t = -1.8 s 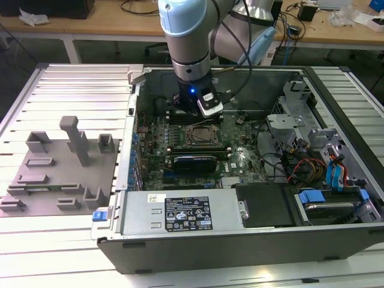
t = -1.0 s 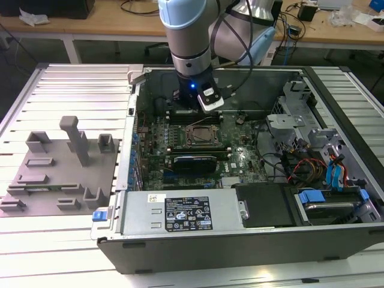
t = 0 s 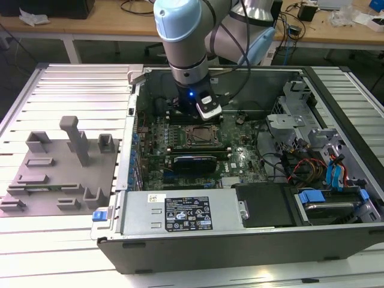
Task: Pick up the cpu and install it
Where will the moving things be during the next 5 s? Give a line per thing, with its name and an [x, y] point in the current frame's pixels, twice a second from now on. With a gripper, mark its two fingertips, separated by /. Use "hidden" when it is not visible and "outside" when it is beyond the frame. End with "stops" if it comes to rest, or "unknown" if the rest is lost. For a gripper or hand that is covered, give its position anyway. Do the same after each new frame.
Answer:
gripper: [202, 123]/[202, 123] [202, 125]/[202, 125] [202, 125]/[202, 125] [203, 122]/[203, 122] [204, 119]/[204, 119] [204, 125]/[204, 125] [204, 127]/[204, 127] [200, 128]/[200, 128] [198, 128]/[198, 128] [200, 130]/[200, 130] [203, 129]/[202, 129]

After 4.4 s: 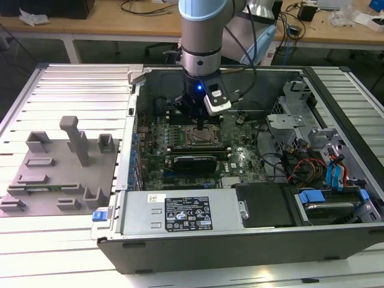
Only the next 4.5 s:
gripper: [200, 129]/[200, 129] [202, 131]/[202, 131] [203, 126]/[203, 126] [203, 126]/[203, 126] [203, 126]/[203, 126] [204, 129]/[203, 129] [205, 138]/[205, 138] [204, 139]/[203, 139] [199, 141]/[198, 141] [191, 146]/[191, 146]

